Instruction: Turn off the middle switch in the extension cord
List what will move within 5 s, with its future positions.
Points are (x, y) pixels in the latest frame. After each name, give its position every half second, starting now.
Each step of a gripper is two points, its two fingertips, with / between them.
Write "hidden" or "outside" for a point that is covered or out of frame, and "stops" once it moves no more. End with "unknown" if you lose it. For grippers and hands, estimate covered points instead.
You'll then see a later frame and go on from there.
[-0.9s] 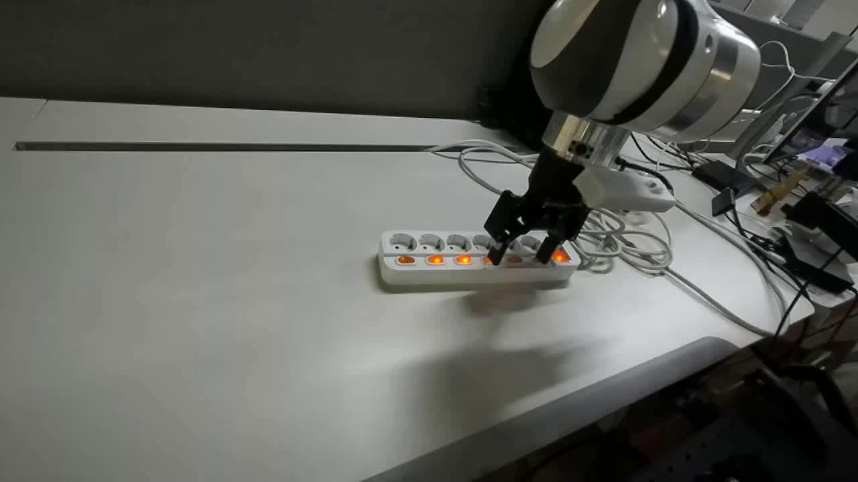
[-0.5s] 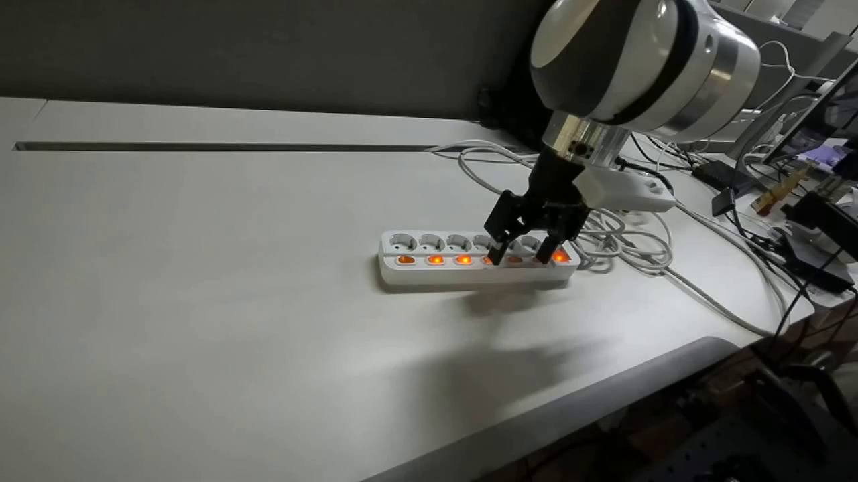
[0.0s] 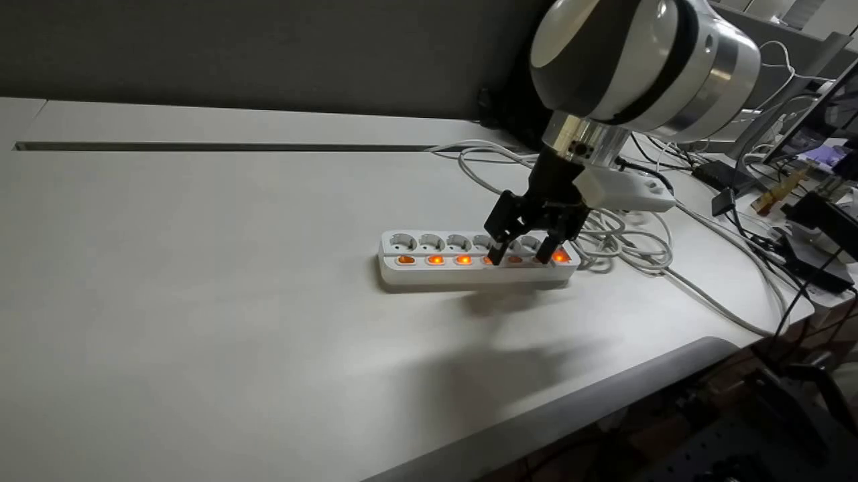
black robot gripper: (493, 262)/(542, 261) (492, 262)/(540, 261) (493, 260)/(525, 260) (494, 258)/(509, 259) (492, 256)/(498, 257) (486, 254)/(493, 255) (491, 249)/(497, 250) (496, 255)/(503, 256) stops

